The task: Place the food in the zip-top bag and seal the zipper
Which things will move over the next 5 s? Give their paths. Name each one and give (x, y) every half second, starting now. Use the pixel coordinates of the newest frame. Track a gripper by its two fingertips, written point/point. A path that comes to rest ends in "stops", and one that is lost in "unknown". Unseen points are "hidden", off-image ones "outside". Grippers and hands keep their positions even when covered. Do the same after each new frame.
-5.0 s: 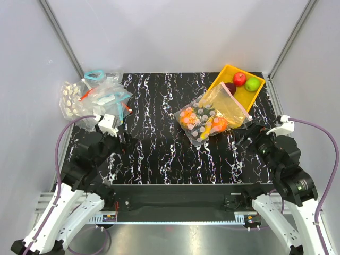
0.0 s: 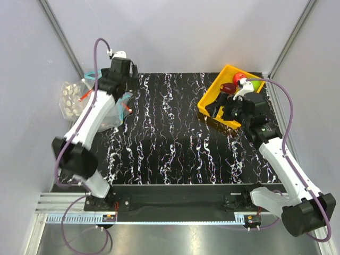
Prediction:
clear zip-top bag with blue zipper: (108, 104) (109, 104) (113, 91) (104, 81) (95, 75) (88, 77) (85, 85) (85, 93) (59, 88) (143, 104) (183, 134)
robot's left gripper: (114, 87)/(133, 84) (106, 92)/(116, 88) (119, 88)/(119, 88) (122, 74)/(122, 74) (86, 62)/(91, 58) (80, 96)/(93, 83) (79, 112)/(91, 99) (86, 118)/(86, 118) (61, 95)/(61, 95) (123, 100)/(123, 100) (145, 121)/(158, 116)
robot's right gripper: (207, 107)/(222, 108) (206, 108)/(221, 109) (206, 108)/(221, 109) (206, 110)/(221, 111) (204, 107)/(219, 108) (201, 108)/(216, 108) (201, 109)/(215, 109) (200, 111)/(214, 111) (196, 112)/(209, 113) (194, 114)/(206, 115) (197, 118)/(210, 121)

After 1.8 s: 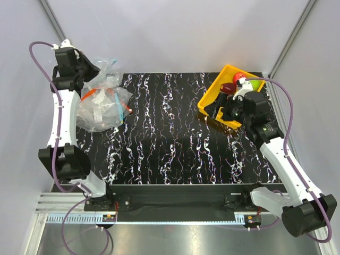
clear zip-top bag with blue zipper: (98, 74) (91, 76) (86, 82) (85, 90) (69, 90) (109, 97) (169, 122) (186, 136) stops
robot's left gripper: (99, 69)/(99, 69) (79, 79)/(92, 67) (74, 108)/(88, 93) (90, 119)/(93, 116) (63, 105)/(63, 105) (90, 92)/(90, 92) (153, 113)/(155, 112) (143, 115)/(159, 114) (171, 118)/(186, 128) (179, 144)/(185, 154) (170, 152)/(173, 156)
robot's right gripper: (205, 108)/(221, 109) (202, 107)/(217, 108) (201, 109)/(215, 109) (200, 111)/(214, 111) (199, 112)/(212, 112) (194, 113)/(206, 114) (195, 116)/(208, 118) (203, 122)/(216, 125) (218, 126)/(231, 133) (228, 126)/(239, 133) (226, 127)/(238, 134)

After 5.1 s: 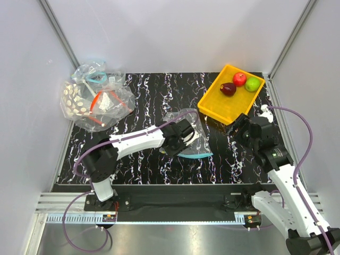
clear zip-top bag with blue zipper: (184, 135) (178, 135) (170, 135) (172, 135) (174, 136) (173, 136) stops
robot's left gripper: (170, 152)/(172, 155) (171, 159)/(171, 159) (178, 158)/(178, 158) (182, 160)/(182, 160) stops
robot's right gripper: (226, 127)/(237, 134) (217, 136)/(227, 142) (205, 144)/(210, 148) (196, 145)/(201, 148) (198, 138)/(203, 141) (201, 136)/(205, 139) (201, 136)/(205, 139) (201, 135)/(205, 137) stops

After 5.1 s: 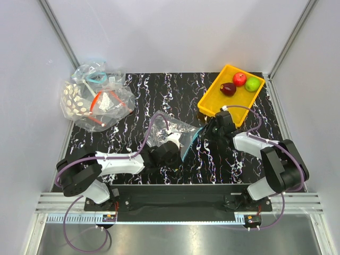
clear zip-top bag with blue zipper: (171, 137) (170, 138) (171, 139) (173, 142) (174, 144) (175, 146) (174, 146) (173, 139) (173, 138) (178, 138) (177, 137)
robot's left gripper: (182, 162)/(182, 162) (184, 164)/(184, 164) (184, 164)/(186, 165) (183, 149)/(194, 154) (182, 149)/(189, 152) (183, 142)/(192, 147) (186, 144)/(190, 147) (183, 131)/(183, 131) (180, 130)/(180, 130) (188, 133)/(188, 133) (189, 134)/(189, 134)
robot's right gripper: (199, 133)/(203, 136) (194, 134)/(198, 136) (195, 137)/(195, 137) (197, 136)/(197, 136) (196, 135)/(196, 135) (196, 138)/(196, 138) (196, 138)/(196, 138) (198, 140)/(198, 140) (195, 139)/(202, 141) (196, 139)/(203, 140) (192, 141)/(201, 144)

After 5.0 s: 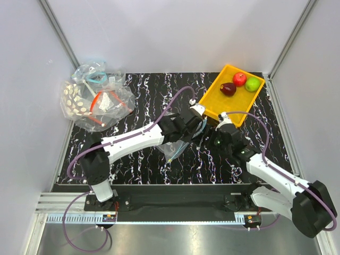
clear zip-top bag with blue zipper: (177, 137) (178, 137) (184, 132) (183, 133) (184, 142) (184, 143) (182, 142) (181, 141) (179, 141) (177, 140) (175, 138)
robot's left gripper: (189, 135)/(189, 135) (188, 138)/(188, 138) (190, 126)/(190, 126) (182, 116)/(182, 116) (178, 128)/(189, 136) (183, 136)/(196, 145) (182, 138)/(196, 145) (182, 137)/(184, 138) (174, 133)/(177, 134) (169, 137)/(169, 137) (170, 134)/(170, 134)
robot's right gripper: (192, 140)/(202, 143) (194, 140)/(202, 143) (190, 147)/(194, 148) (197, 148)/(198, 148) (197, 147)/(198, 147) (197, 145)/(198, 145) (196, 141)/(196, 141) (197, 140)/(197, 140) (197, 143)/(197, 143) (195, 142)/(196, 142) (189, 141)/(200, 142)

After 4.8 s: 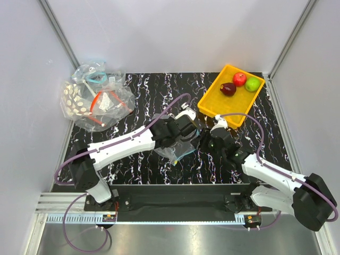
clear zip-top bag with blue zipper: (175, 138) (175, 138) (172, 136) (170, 135) (168, 135) (168, 135) (168, 135) (168, 135) (168, 136) (170, 136) (174, 136)
dark red apple: (228, 89) (228, 89) (228, 89) (228, 89) (228, 89) (228, 89) (228, 89) (228, 88) (227, 90) (222, 95) (215, 110)
robot's right gripper: (192, 141)/(198, 143) (187, 141)/(199, 141) (188, 132)/(203, 131) (200, 115)/(217, 117) (223, 93)/(238, 100) (227, 85)/(240, 95) (230, 84)/(237, 98) (228, 82)/(230, 96) (227, 83)/(229, 94) (224, 85)/(231, 95) (206, 105)/(217, 111)

